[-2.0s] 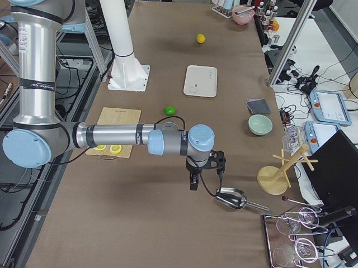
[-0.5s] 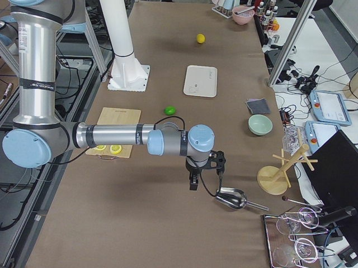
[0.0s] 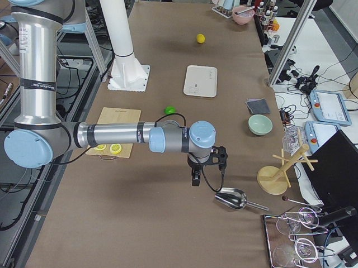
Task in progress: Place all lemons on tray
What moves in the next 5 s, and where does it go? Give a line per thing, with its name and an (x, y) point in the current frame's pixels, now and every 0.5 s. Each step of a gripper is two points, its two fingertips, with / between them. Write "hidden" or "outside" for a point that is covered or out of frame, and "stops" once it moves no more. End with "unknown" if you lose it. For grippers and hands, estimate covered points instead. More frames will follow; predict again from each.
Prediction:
robot's left gripper: outside outside (211, 1)/(205, 4) (210, 14)/(203, 17) (211, 25)/(203, 28) (210, 31)/(202, 34) (208, 33)/(200, 36) (207, 36)/(198, 39) (206, 38)/(198, 41) (201, 40)/(196, 41) (200, 39)/(197, 40)
robot's right gripper: (195, 162)/(195, 182) (201, 155)/(203, 174) (202, 144)/(207, 161) (201, 133)/(206, 149) (202, 127)/(209, 141) (202, 118)/(209, 132) (199, 114)/(207, 127) (198, 109)/(205, 122) (197, 107)/(204, 120) (198, 104)/(204, 117) (195, 97)/(202, 109)

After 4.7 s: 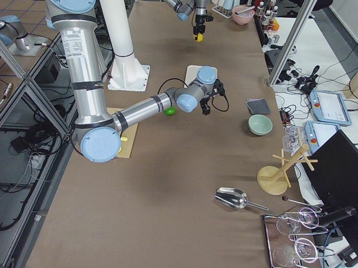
yellow lemon: (199, 37) (202, 38) (206, 40) (210, 42) (210, 47) (208, 53) (206, 58) (205, 63) (203, 69) stops
green lime: (169, 111) (169, 111) (169, 111) (169, 111) (170, 110) (171, 109) (178, 100) (186, 89) (194, 79) (197, 81) (199, 84)
robot's left gripper: (199, 39)/(195, 40) (203, 40)/(199, 41) (208, 42)/(207, 43) (211, 44)/(210, 45) (210, 51)/(209, 53) (208, 55)/(207, 57) (209, 56)/(207, 58) (209, 62)/(208, 65) (205, 69)/(203, 72) (205, 68)/(203, 73) (211, 62)/(209, 66)
robot's right gripper: (197, 100)/(204, 113) (192, 95)/(198, 106) (184, 96)/(188, 108) (175, 101)/(177, 113) (165, 103)/(167, 114) (166, 106)/(167, 113) (171, 94)/(173, 101) (184, 81)/(185, 87) (191, 76)/(192, 82) (197, 75)/(198, 81) (200, 78)/(200, 84)

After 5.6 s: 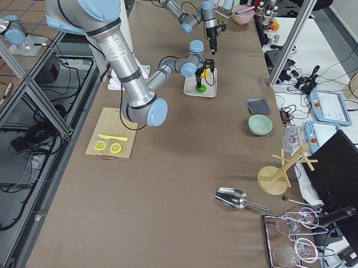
robot's left gripper: (215, 52)/(213, 55) (219, 38)/(218, 42) (218, 14)/(215, 20) outside/(209, 1) outside outside outside stops
robot's right gripper: (198, 78)/(199, 87) (207, 72)/(209, 83) (217, 90)/(222, 102) (225, 115)/(233, 129) (211, 159)/(220, 176) (188, 179)/(191, 199) (182, 180)/(182, 201) (182, 179)/(182, 200) (183, 179)/(183, 199) stops

